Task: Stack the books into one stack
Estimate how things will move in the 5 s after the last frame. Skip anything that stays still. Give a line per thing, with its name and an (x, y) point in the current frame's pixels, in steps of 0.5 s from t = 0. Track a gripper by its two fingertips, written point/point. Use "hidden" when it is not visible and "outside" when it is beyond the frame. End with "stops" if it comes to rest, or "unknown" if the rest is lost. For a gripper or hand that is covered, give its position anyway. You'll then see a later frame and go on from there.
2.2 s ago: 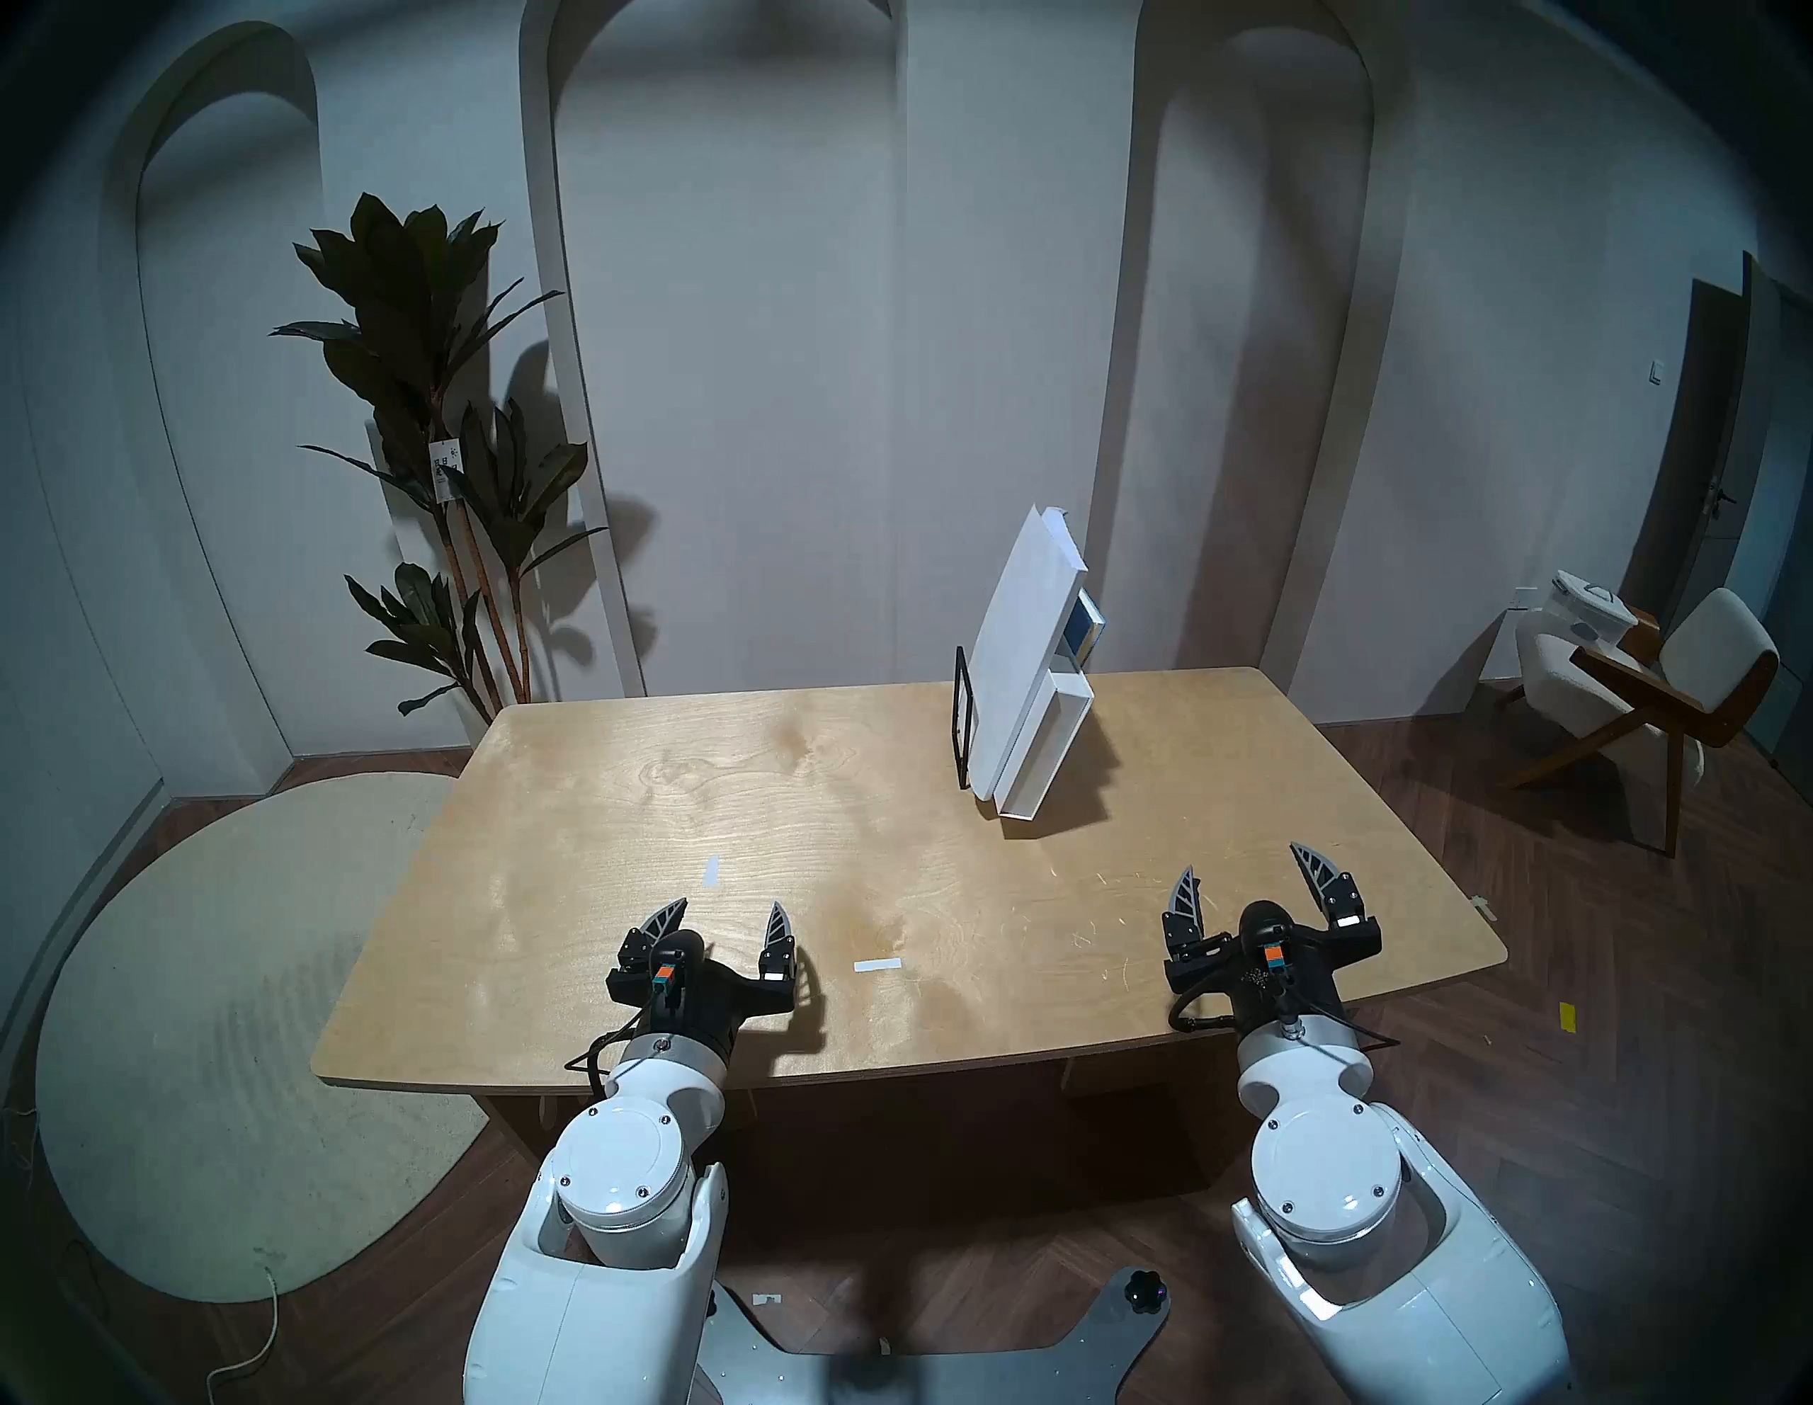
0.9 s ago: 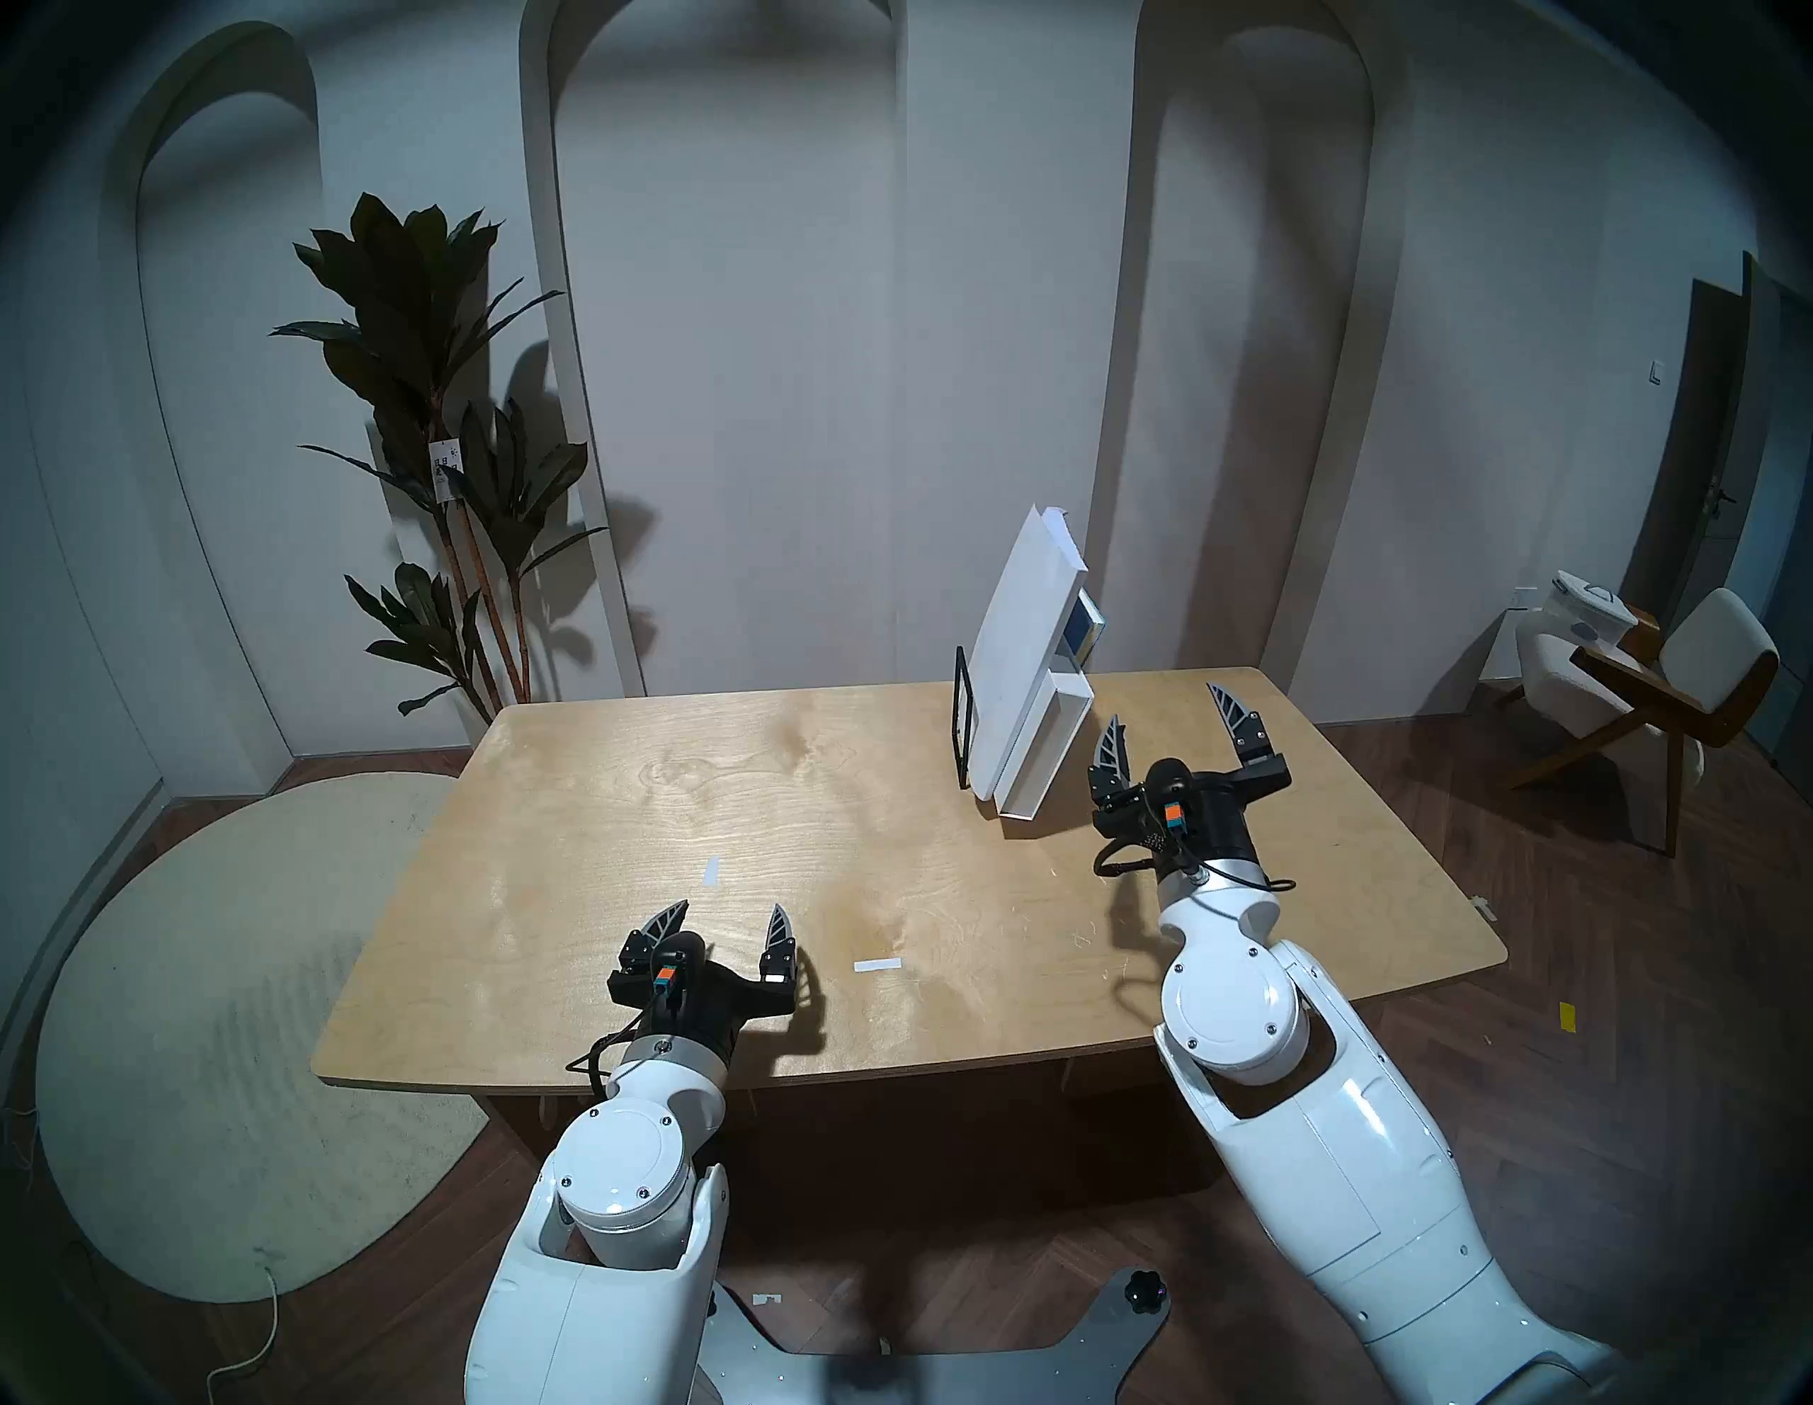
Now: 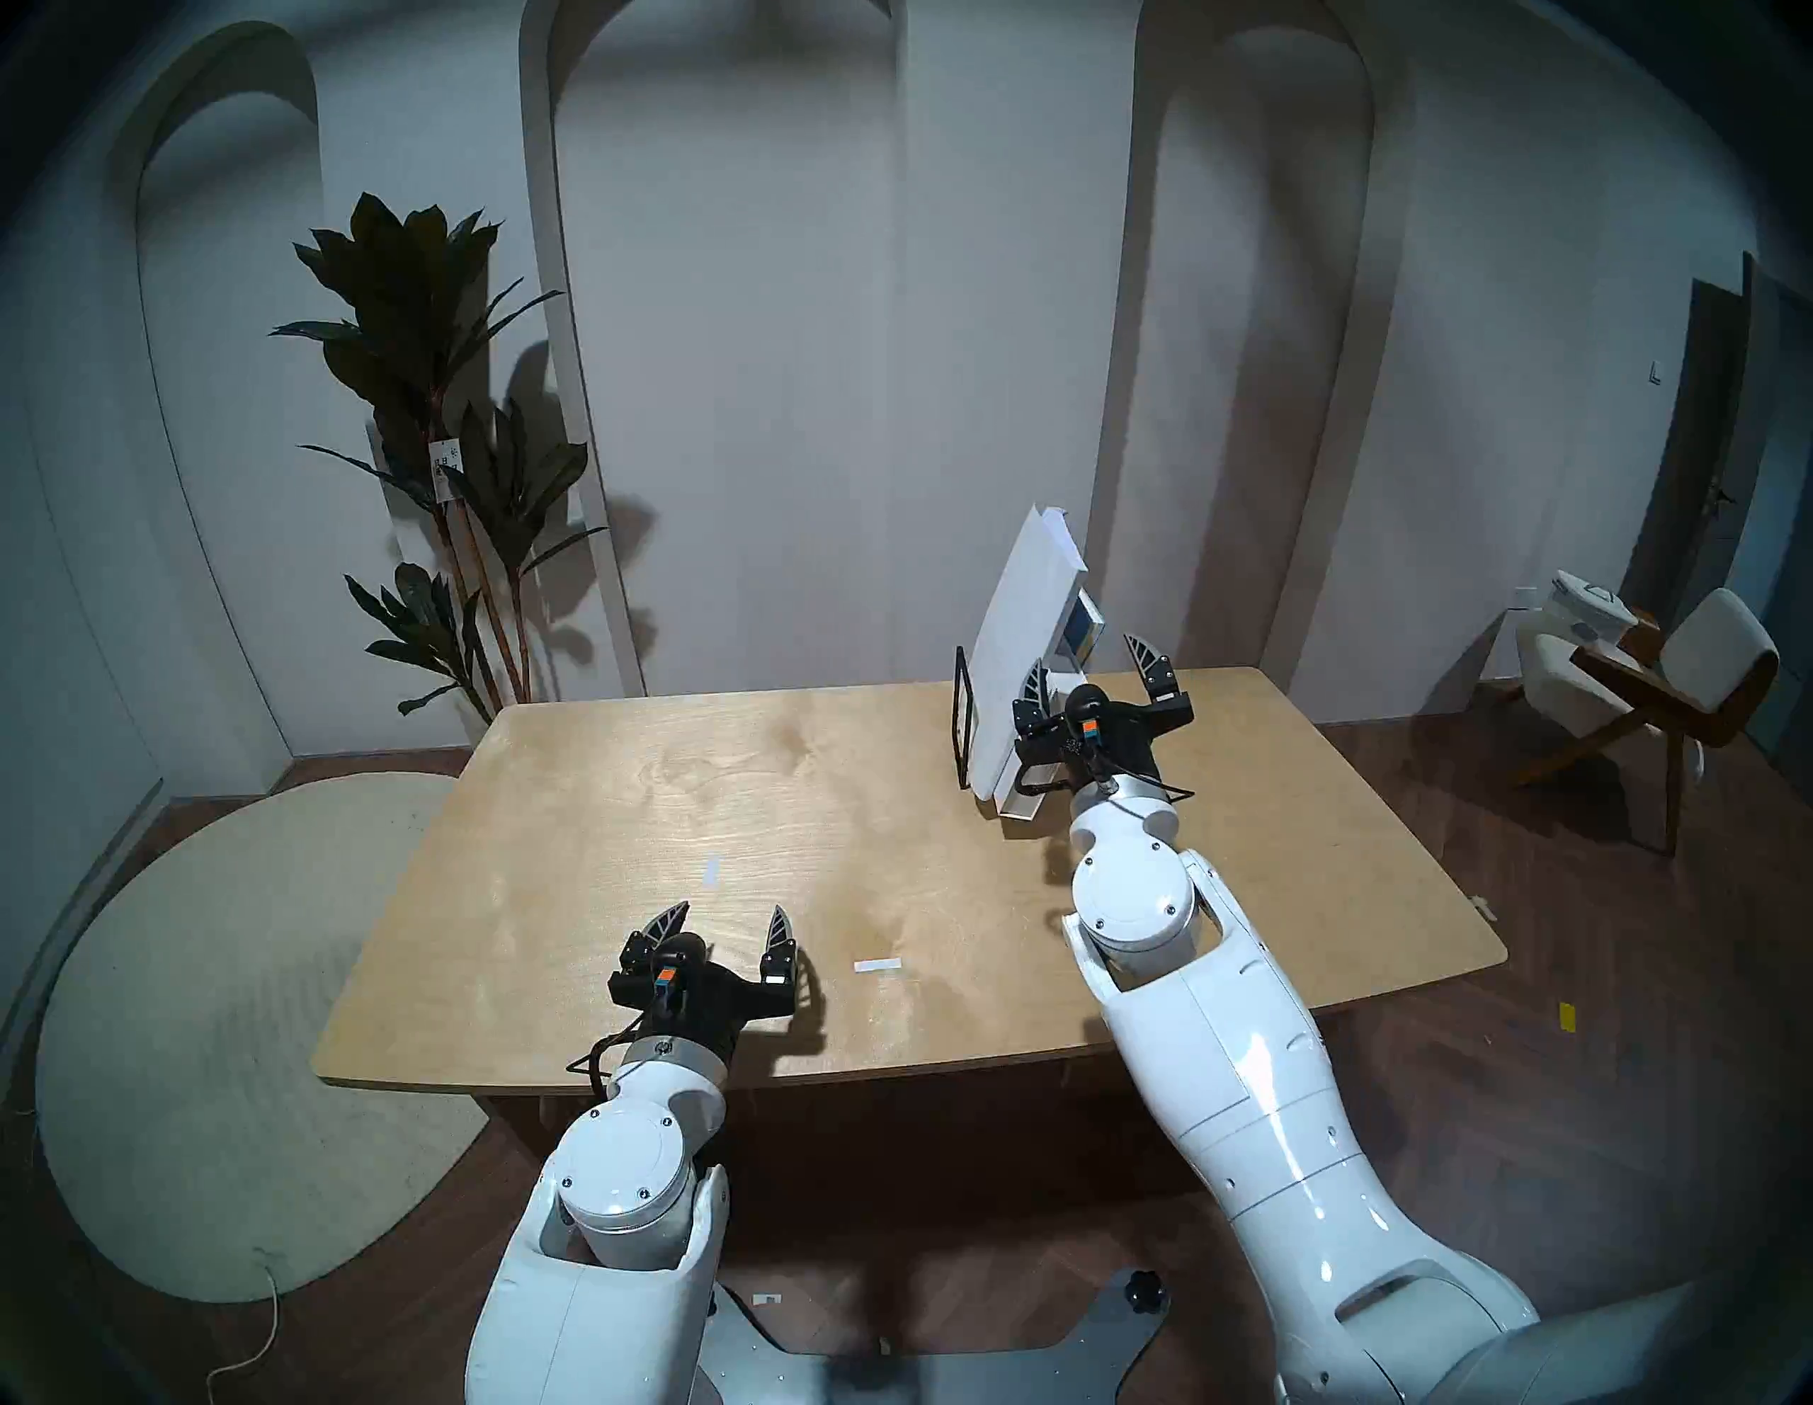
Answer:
thin white book: (1023, 649) (1023, 649) (1023, 649) (1023, 649) (1038, 649) (1054, 649) (1056, 628) (1059, 607) (1057, 565) (989, 591) (922, 686)
thick white book: (1040, 711) (1040, 711) (1040, 711) (1040, 711) (1062, 708) (1085, 705) (1090, 695) (1095, 685) (1094, 680) (1092, 682) (1082, 695)
blue book: (1060, 668) (1060, 668) (1060, 668) (1060, 668) (1079, 670) (1099, 671) stops
black wire book rack: (1011, 725) (1011, 725) (1011, 725) (1011, 725) (1027, 728) (1042, 731) stops
robot's right gripper: (1118, 635)/(1037, 661) (1077, 624)/(999, 647) (1073, 615)/(998, 638) (1087, 602)/(1012, 625) (1072, 611)/(1044, 620) (1087, 610)/(1073, 614) (1098, 576)/(1085, 579) (1081, 538)/(1070, 541) (1056, 497)/(1046, 500) (990, 486)/(981, 490) (873, 596)/(868, 603)

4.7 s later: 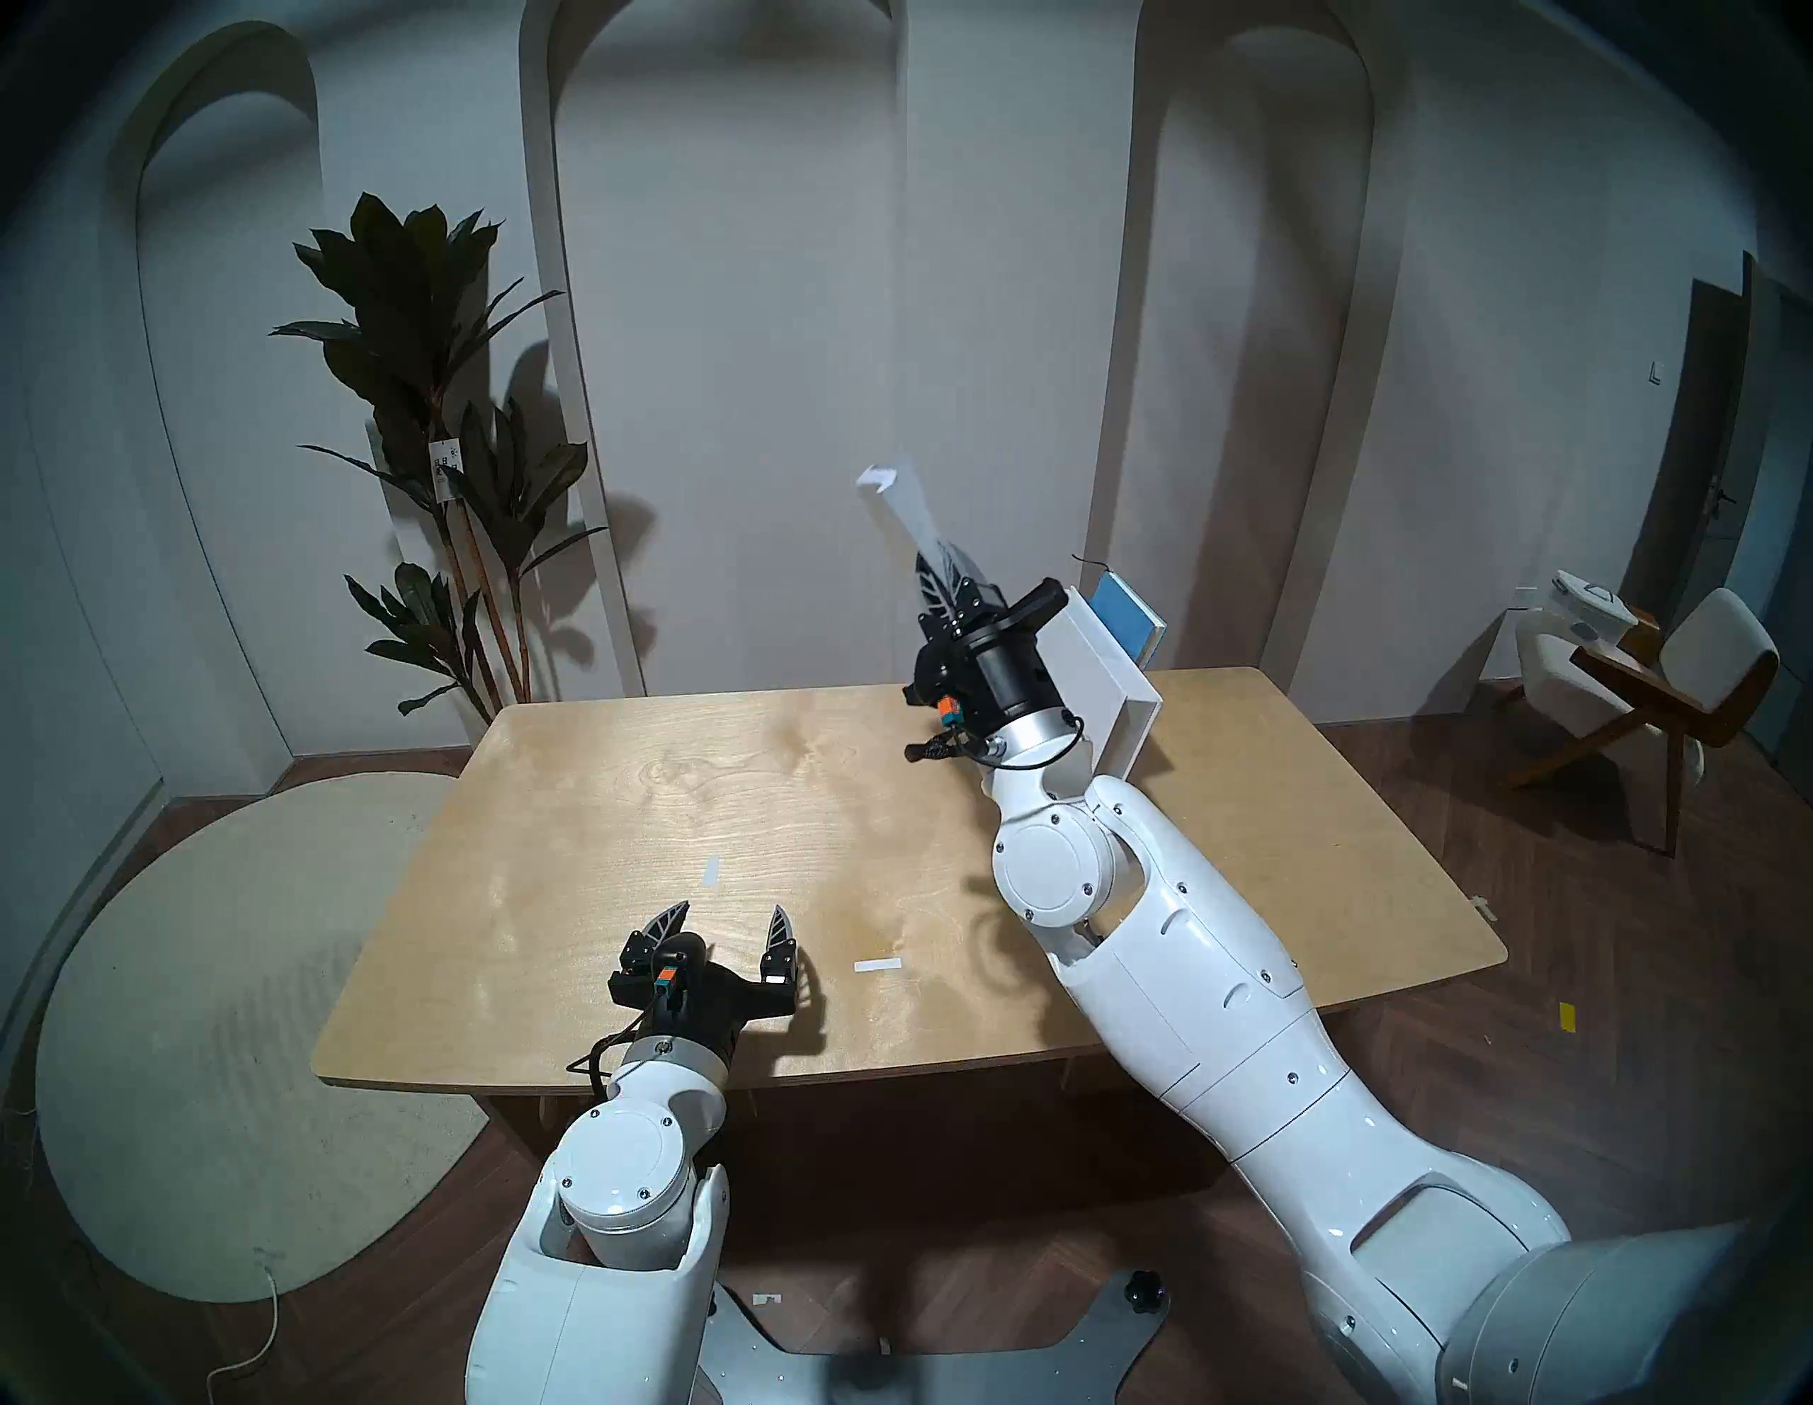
thin white book: (955, 609) (901, 737) (904, 779) (901, 785) (886, 797) (870, 813) stops
robot's right gripper: (933, 527)/(926, 533) (844, 662)/(841, 669) (819, 757)/(817, 764) (814, 754)/(813, 761) (811, 721)/(792, 790) (825, 708)/(786, 774) (901, 599)/(839, 653) (974, 538)/(896, 585) (1063, 537)/(974, 577) (1115, 572)/(1015, 607) (1268, 662)/(1162, 678)

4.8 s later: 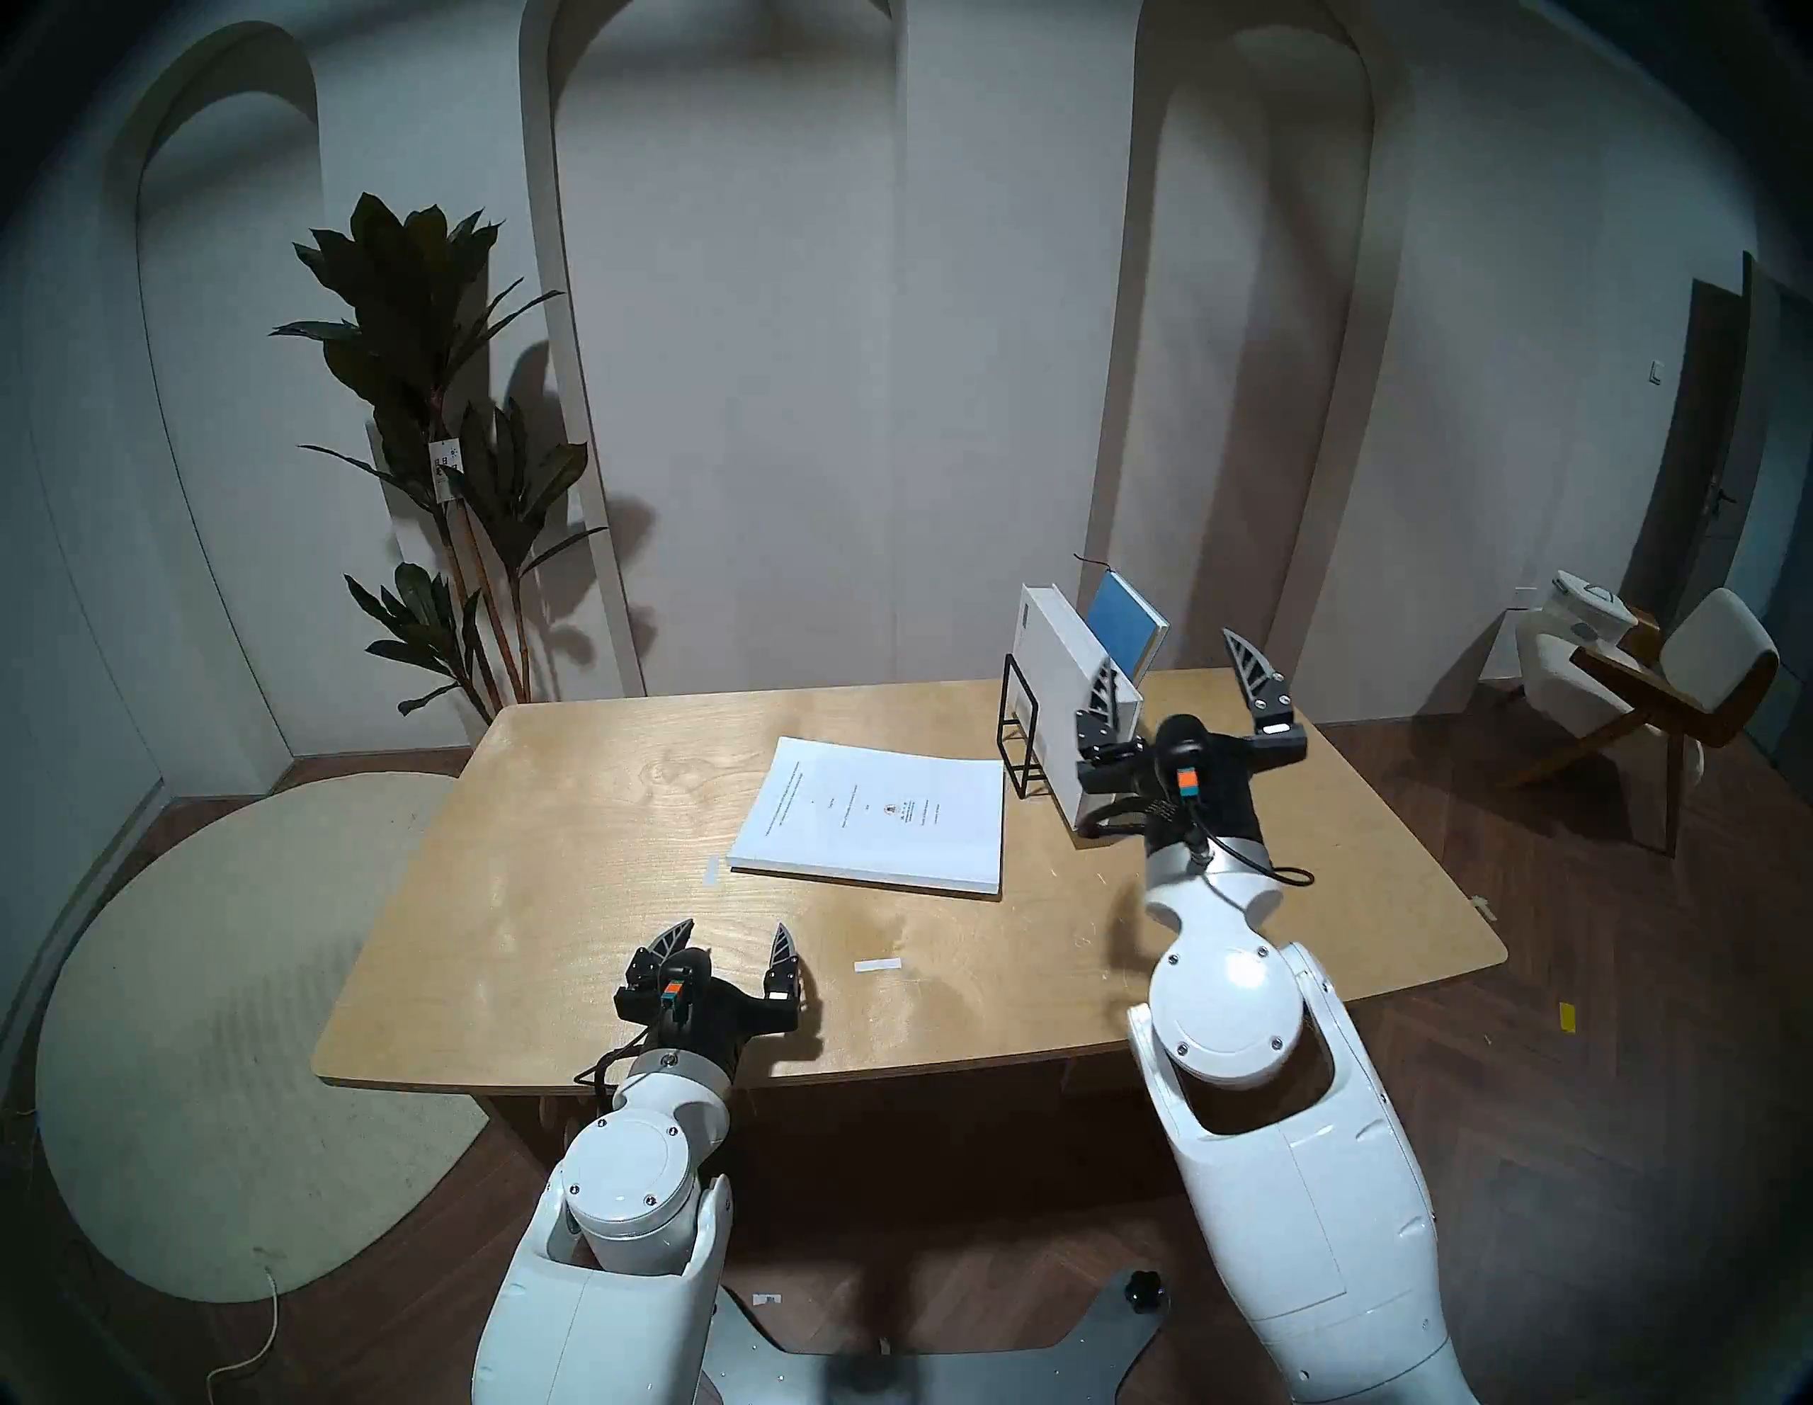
robot's left gripper: (687, 927)/(771, 930) (687, 924)/(771, 928) (687, 921)/(771, 925) (686, 917)/(771, 921) (684, 911)/(770, 915) (683, 907)/(768, 911) (711, 903)/(795, 914) (822, 862)/(902, 883) (926, 850)/(1010, 867) (973, 824)/(1059, 839) (1015, 803)/(1102, 814)
robot's right gripper: (1176, 613)/(1072, 639) (1412, 722)/(1302, 727) (1578, 836)/(1477, 841) (1650, 796)/(1564, 818) (1602, 787)/(1515, 826) (1543, 804)/(1466, 853) (1570, 798)/(1493, 836) stops

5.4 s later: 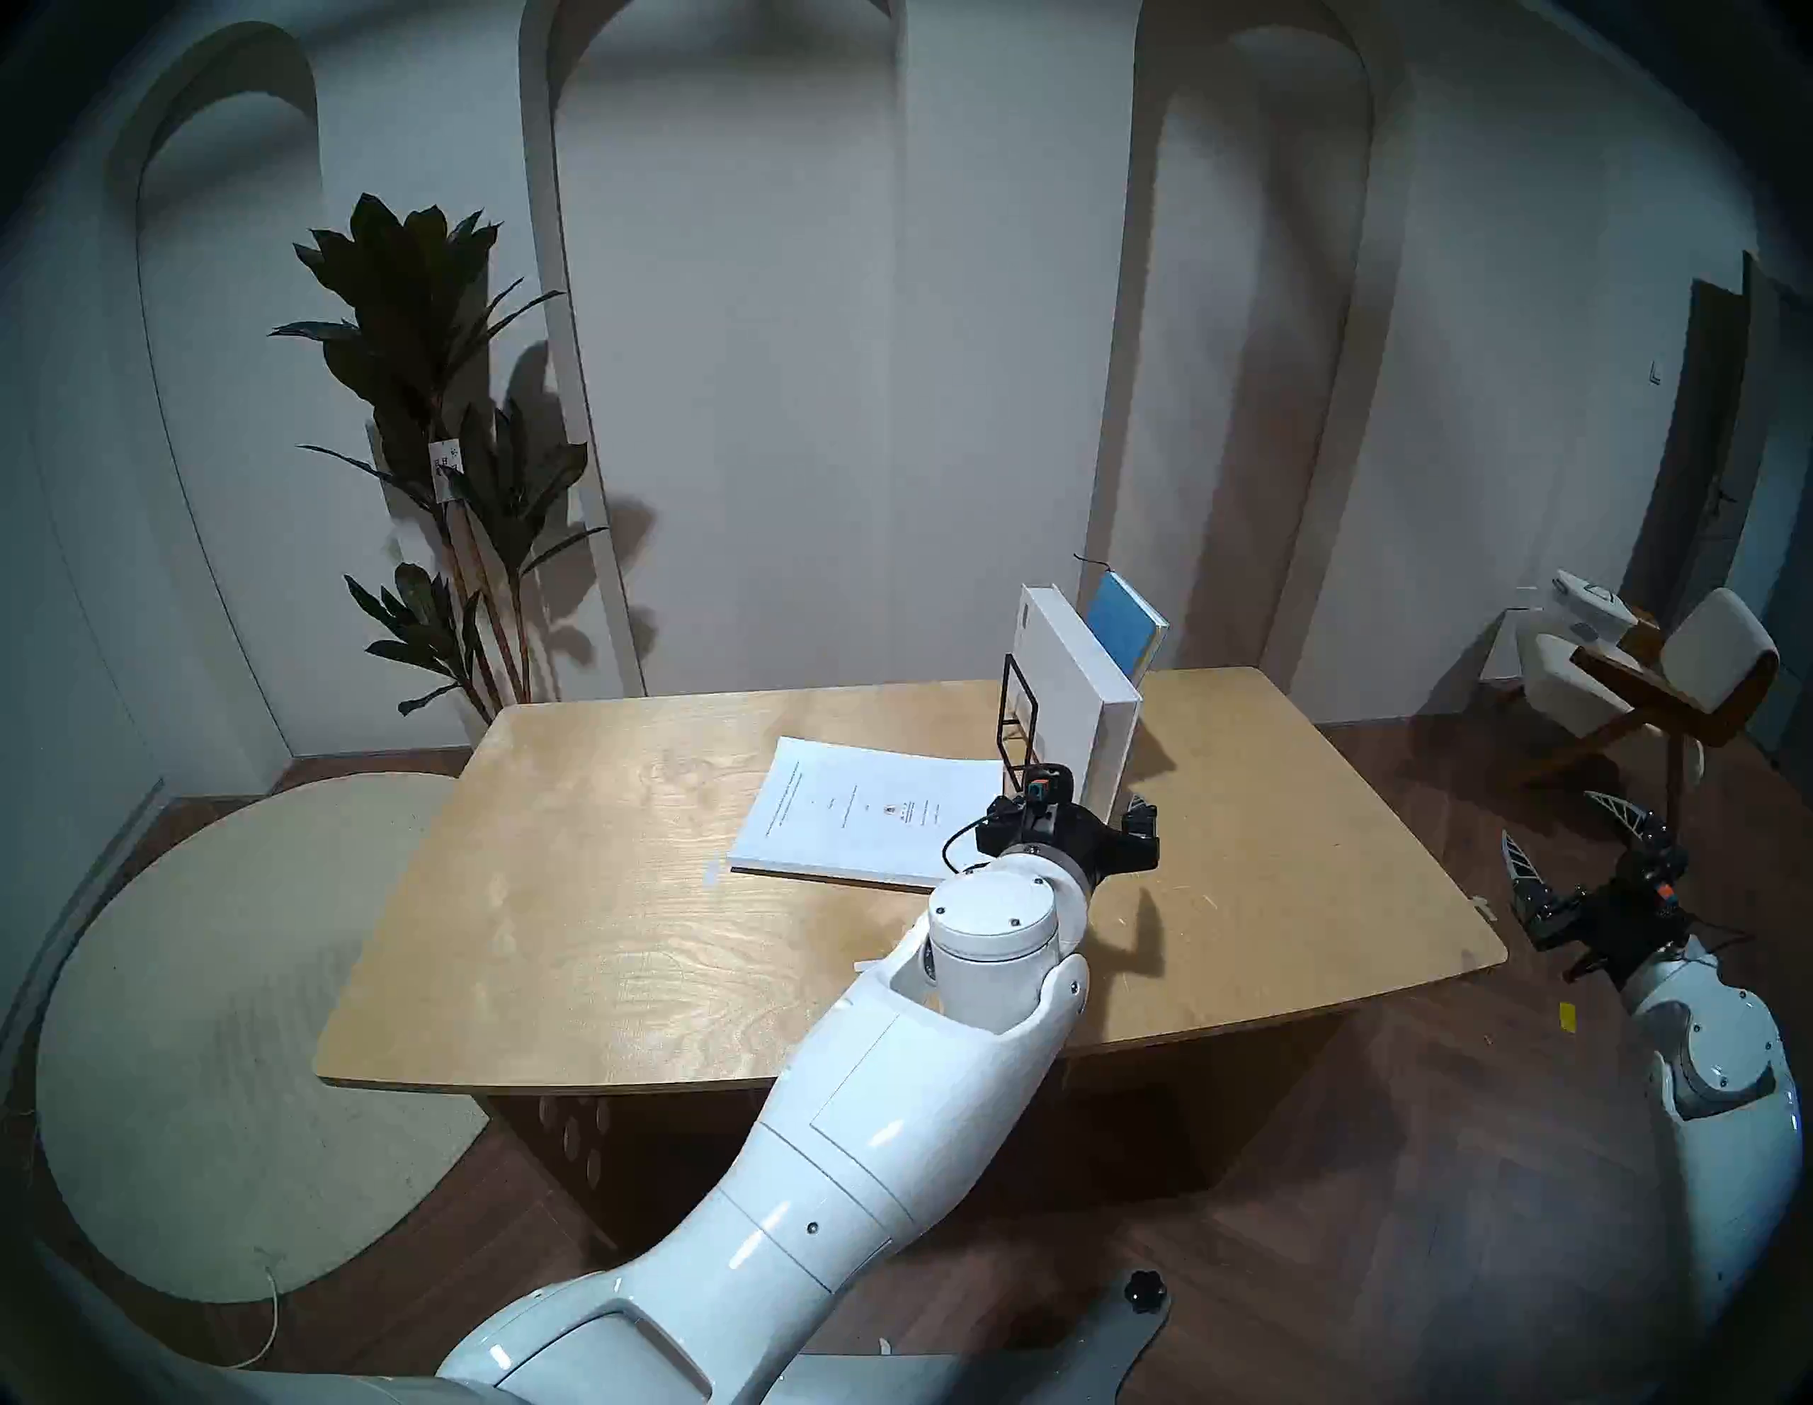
thick white book: (1074, 705) (1074, 705) (1074, 705) (1074, 705) (1074, 705) (1074, 705) (1074, 705) (1074, 700) (1069, 664) (1056, 590) (999, 523)
robot's left gripper: (1037, 792)/(1122, 798) (1061, 779)/(1144, 781) (1064, 781)/(1150, 784) (1084, 765)/(1169, 771) (1051, 765)/(1129, 763) (1040, 752)/(1116, 746) (1041, 750)/(1117, 747) (1050, 729)/(1125, 727) (1072, 710)/(1099, 712) (1082, 645)/(1111, 645) (1008, 597)/(1038, 595)

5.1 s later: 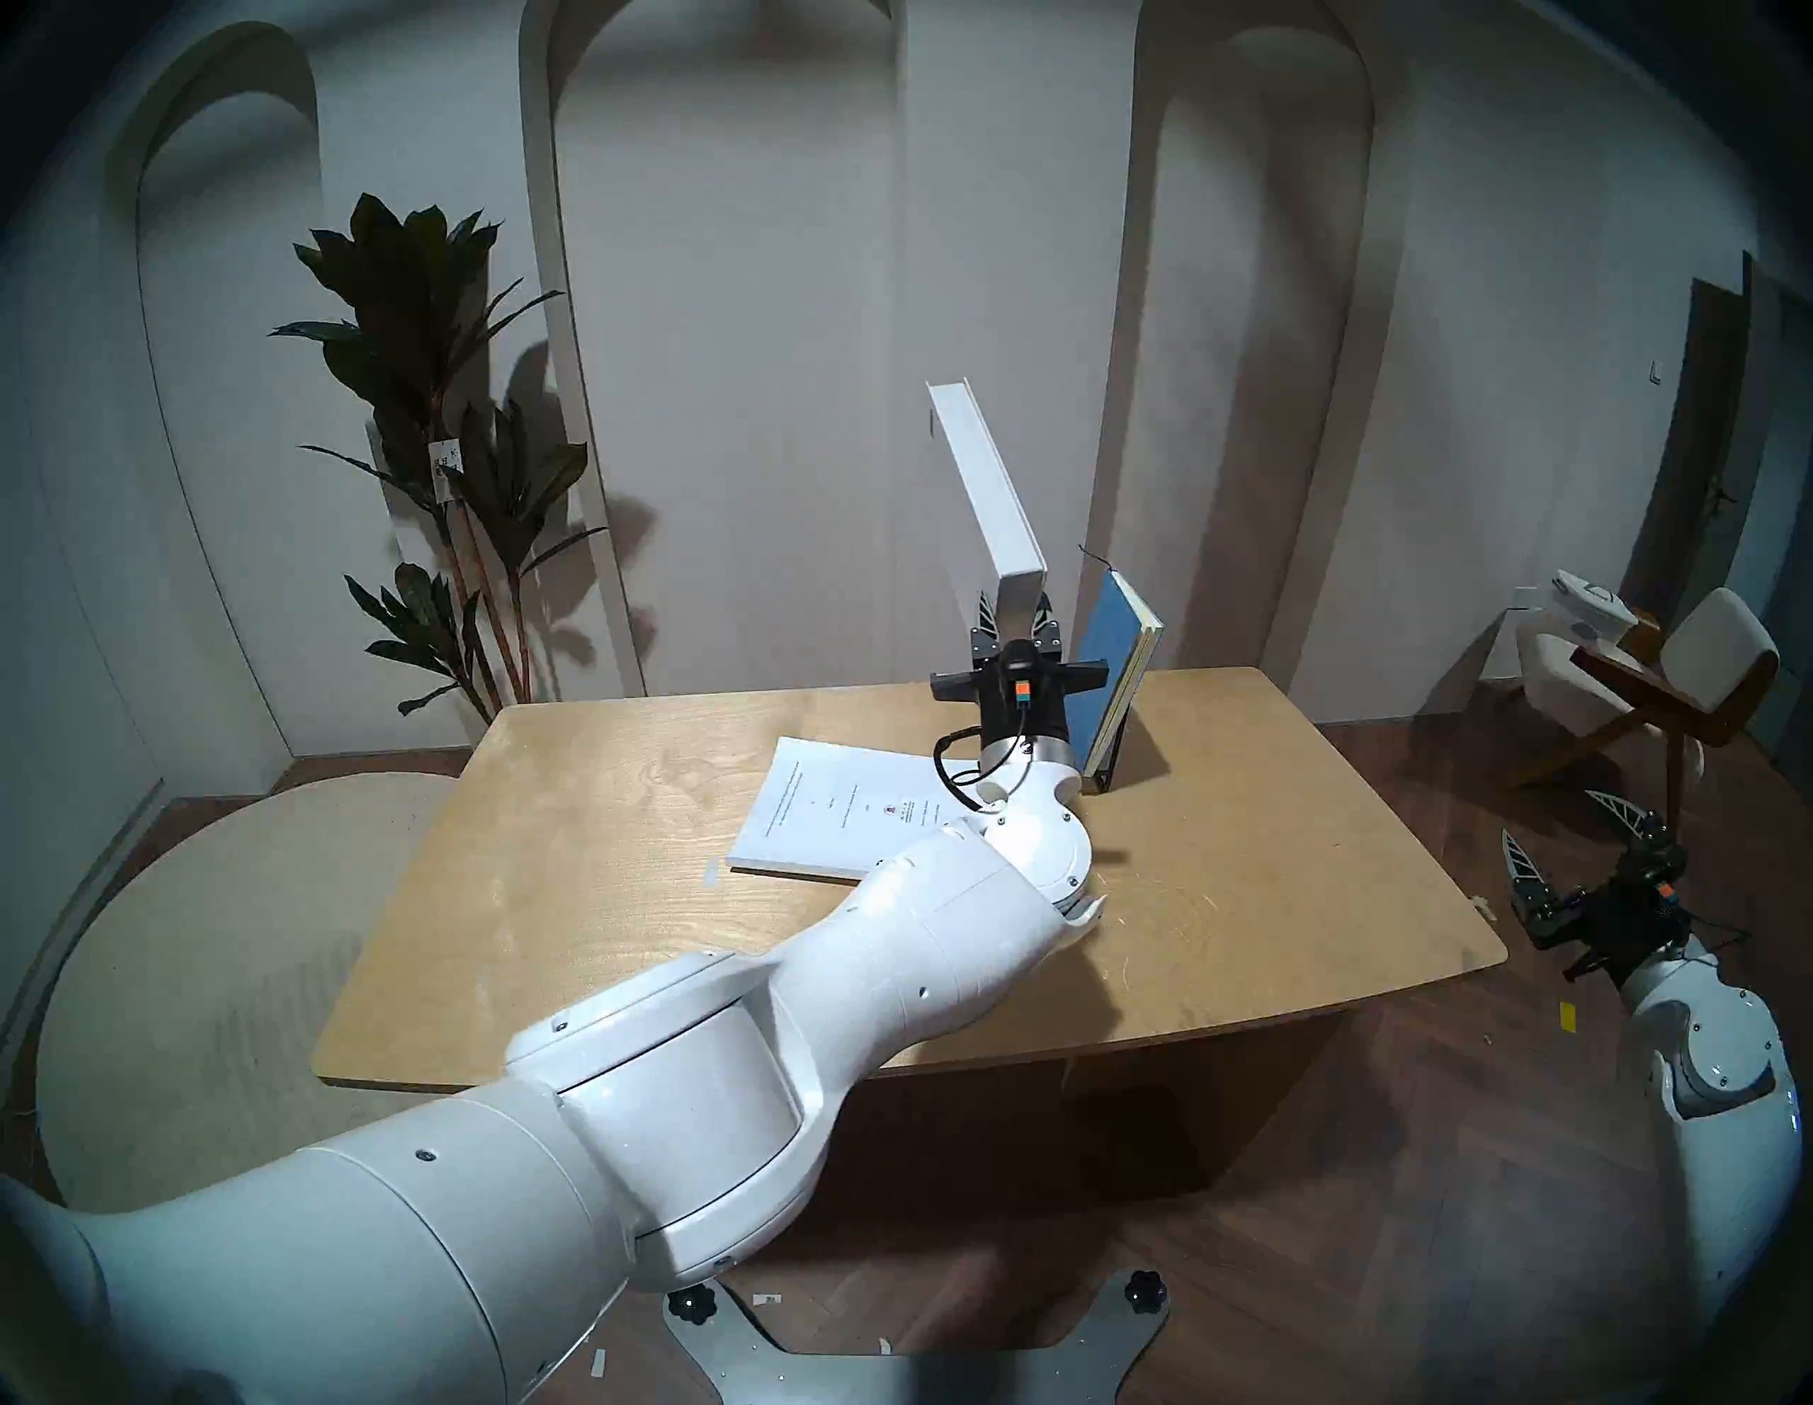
thick white book: (986, 510) (891, 565) (811, 580) (815, 608) (838, 643) (861, 677) (929, 788) (906, 748) (861, 773) (853, 787) (849, 797)
robot's left gripper: (996, 590)/(1026, 587) (898, 629)/(927, 627) (814, 674)/(843, 678) (758, 665)/(784, 675) (774, 700)/(796, 717) (779, 751)/(791, 769) (808, 842)/(810, 857) (811, 790)/(808, 807) (783, 808)/(774, 825) (789, 804)/(780, 821) (771, 840)/(757, 852)

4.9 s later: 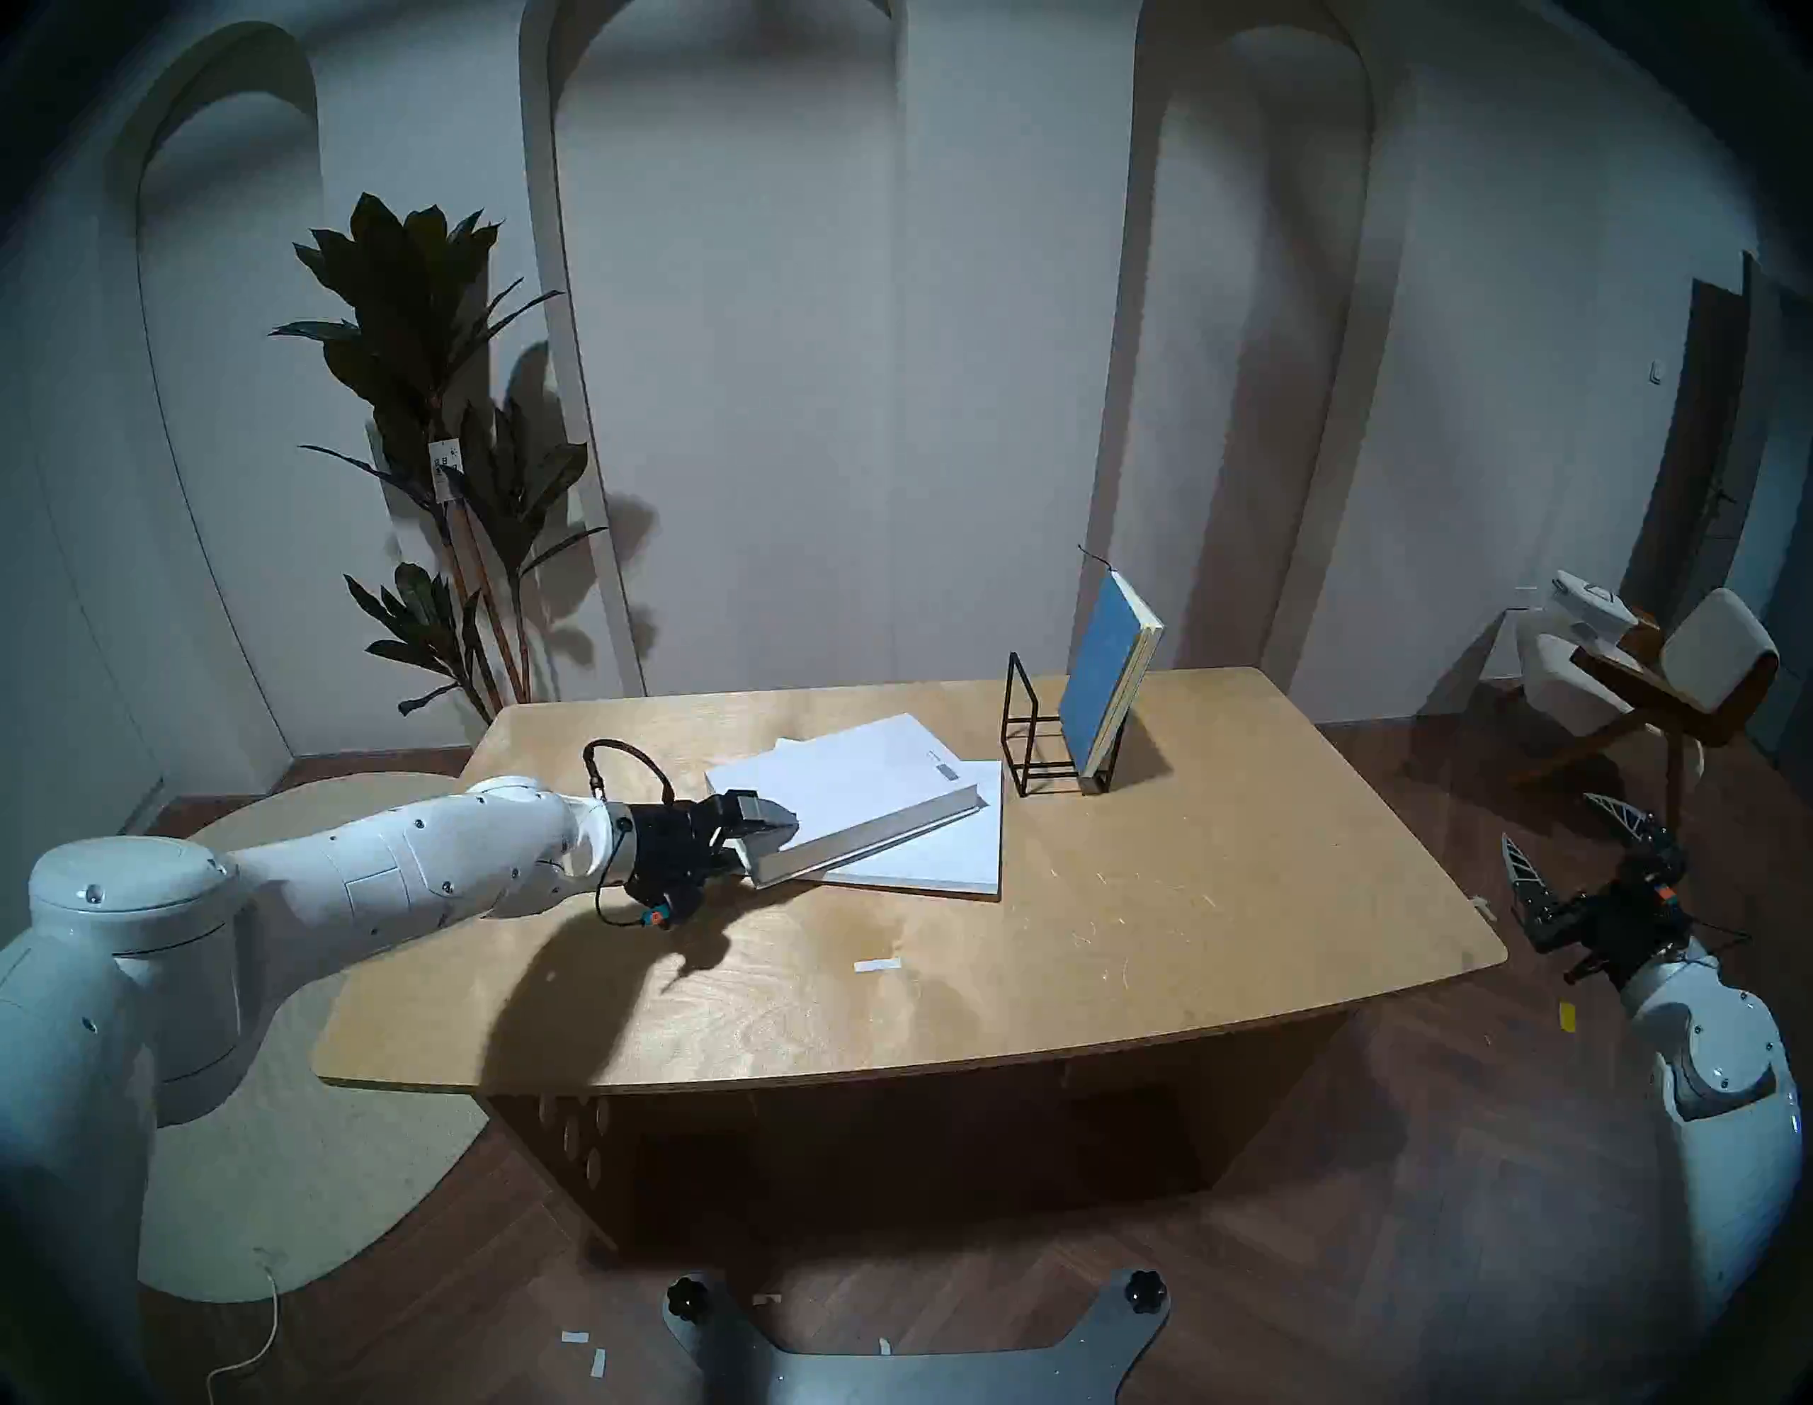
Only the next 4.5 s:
robot's left gripper: (773, 834)/(760, 848) (792, 844)/(753, 852) (759, 830)/(715, 830) (783, 829)/(741, 840) (775, 846)/(731, 874) (760, 666)/(747, 731) (723, 613)/(747, 692) (674, 575)/(732, 640) (613, 603)/(687, 639) (564, 632)/(641, 651)
robot's right gripper: (1573, 789)/(1497, 826) (1573, 788)/(1497, 825) (1573, 788)/(1497, 825) (1573, 787)/(1497, 825) (1573, 787)/(1497, 824) (1573, 788)/(1496, 825) (1572, 789)/(1496, 825) (1539, 774)/(1462, 815) (1440, 712)/(1362, 765) (1390, 714)/(1318, 764)

